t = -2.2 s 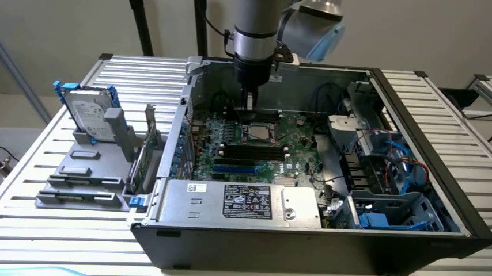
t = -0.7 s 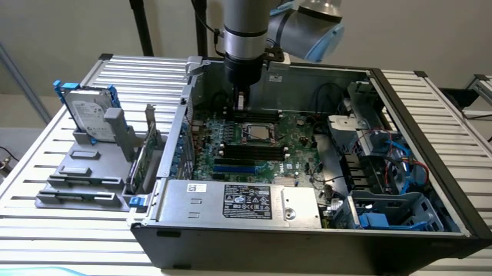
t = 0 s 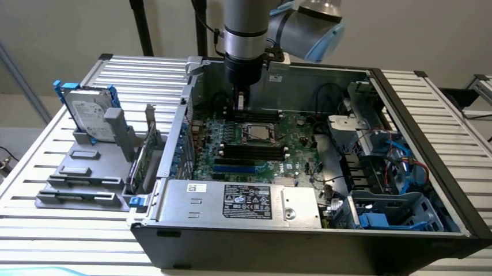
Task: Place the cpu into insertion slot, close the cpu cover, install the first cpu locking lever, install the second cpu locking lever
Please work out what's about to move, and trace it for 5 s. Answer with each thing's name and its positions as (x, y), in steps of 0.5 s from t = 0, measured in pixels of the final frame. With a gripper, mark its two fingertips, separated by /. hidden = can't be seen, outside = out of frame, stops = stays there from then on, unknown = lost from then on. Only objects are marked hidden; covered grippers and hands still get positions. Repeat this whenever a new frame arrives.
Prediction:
gripper: (239, 122)/(239, 122) (243, 124)/(243, 124) (251, 125)/(251, 125) (261, 125)/(261, 125) (271, 124)/(271, 124) (281, 121)/(281, 121) (291, 120)/(291, 119) (301, 119)/(301, 119) (307, 121)/(307, 121) (306, 124)/(306, 124) (305, 126)/(305, 126)

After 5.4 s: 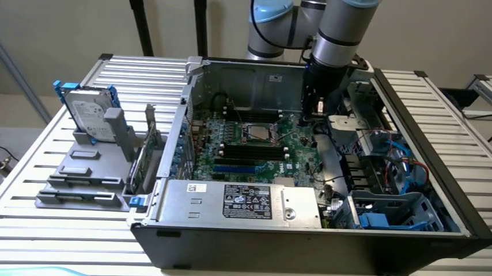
metal CPU cover: (284, 127) (281, 126) (279, 126) (276, 125) (272, 127) (268, 128) (264, 130) (261, 131) stops
gripper: (304, 127)/(304, 126) (298, 126)/(298, 126) (293, 125)/(293, 125) (288, 125)/(288, 125) (283, 124)/(283, 124) (278, 124)/(278, 124) (271, 124)/(271, 123) (266, 123)/(266, 123) (257, 123)/(257, 123) (247, 125)/(247, 125) (243, 127)/(243, 127)

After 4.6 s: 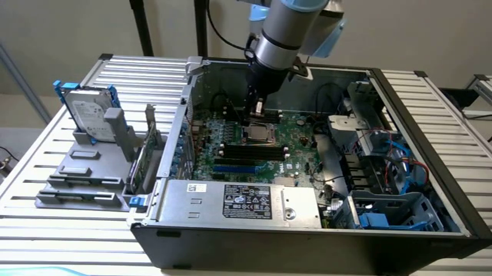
gripper: (245, 125)/(245, 125) (243, 128)/(243, 128) (243, 130)/(243, 130) (243, 132)/(243, 132) (243, 134)/(243, 134) (243, 135)/(243, 135) (243, 135)/(243, 135) (242, 133)/(242, 133) (238, 132)/(238, 132) (231, 131)/(231, 131) (226, 130)/(226, 130)

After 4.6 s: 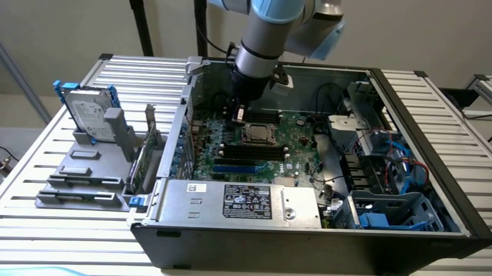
gripper: (230, 131)/(230, 131) (226, 130)/(226, 130) (226, 130)/(226, 130) (226, 130)/(226, 130) (226, 130)/(226, 130) (225, 130)/(225, 130) (223, 129)/(223, 129) (223, 125)/(223, 124) (223, 119)/(223, 119) stops

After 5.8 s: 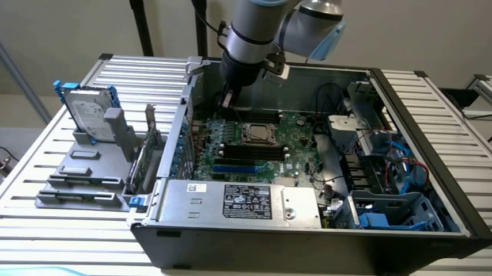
metal CPU locking lever: (238, 116) (238, 116) (238, 116) (238, 116) (238, 116) (238, 116) (240, 115) (244, 114) (251, 116) stops
gripper: (225, 114)/(225, 114) (225, 112)/(225, 112) (225, 110)/(225, 109) (225, 107)/(225, 107) (225, 105)/(226, 105) (226, 103)/(226, 103) (229, 104)/(229, 104) (237, 105)/(237, 104) (246, 106)/(246, 106) (247, 108)/(247, 108) (247, 111)/(247, 110)

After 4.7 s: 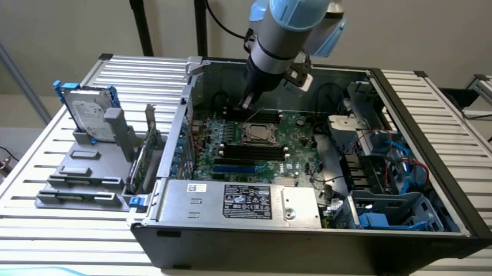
gripper: (247, 109)/(247, 109) (246, 112)/(247, 112) (246, 115)/(246, 115) (246, 117)/(246, 117) (245, 118)/(246, 118) (245, 119)/(245, 119) stops

